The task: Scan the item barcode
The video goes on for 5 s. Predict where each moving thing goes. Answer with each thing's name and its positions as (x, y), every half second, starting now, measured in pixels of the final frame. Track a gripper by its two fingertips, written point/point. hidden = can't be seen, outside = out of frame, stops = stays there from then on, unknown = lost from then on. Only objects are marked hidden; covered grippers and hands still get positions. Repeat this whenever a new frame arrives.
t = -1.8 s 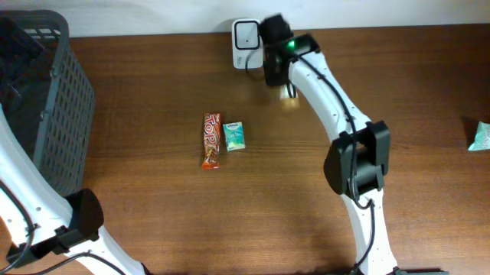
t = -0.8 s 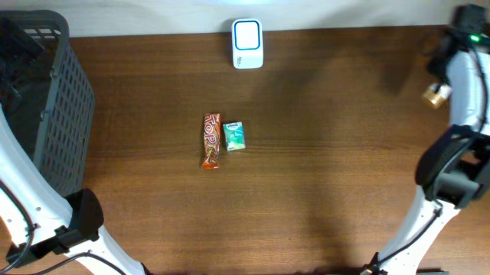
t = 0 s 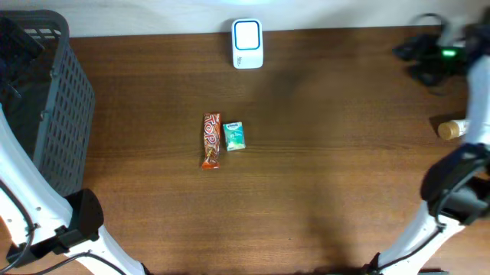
small teal tissue pack: (234, 136) (238, 130) (242, 125) (245, 120) hidden hidden (453, 107) stops
red snack bar: (211, 141) (210, 141) (208, 141) (207, 141) (207, 141) (207, 141) (207, 141) (207, 141) (207, 141) (223, 125) (254, 71)
robot's right gripper: (390, 49)/(403, 66) (234, 118)/(254, 120) (226, 135)/(237, 135) (271, 80)/(271, 80) (257, 26)/(257, 26) (410, 52)/(410, 52) (433, 87)/(464, 106) (224, 103)/(249, 91) (188, 141)/(215, 127) (218, 114)/(218, 114) (247, 30)/(247, 30)

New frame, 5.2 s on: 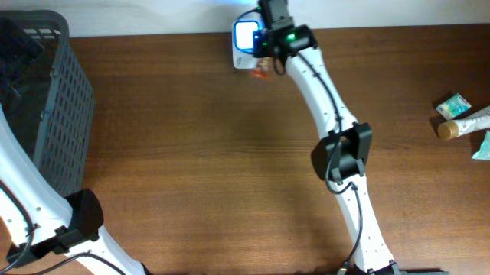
red snack bar: (265, 53) (415, 78) (439, 81) (433, 79) stops
robot's right gripper: (268, 41)/(268, 41) (461, 78)/(461, 78) (481, 90)/(488, 101) outside (371, 161)/(416, 177) (381, 194)/(428, 205) (388, 207)/(438, 217) (389, 215)/(438, 219) (359, 163)/(403, 161) (353, 162)/(394, 161) (352, 165)/(393, 164)

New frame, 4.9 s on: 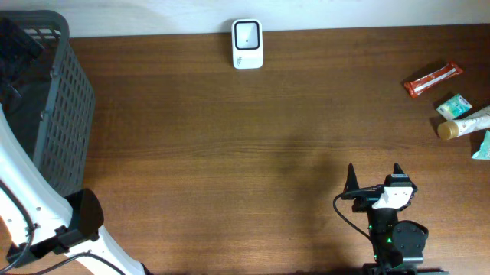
robot's left gripper: outside/(25, 45) outside/(25, 45) outside/(25, 45) (36, 31)/(96, 10) (97, 146)/(147, 141) (111, 165)/(156, 163) (109, 178)/(152, 173) (115, 178)/(157, 173) stops

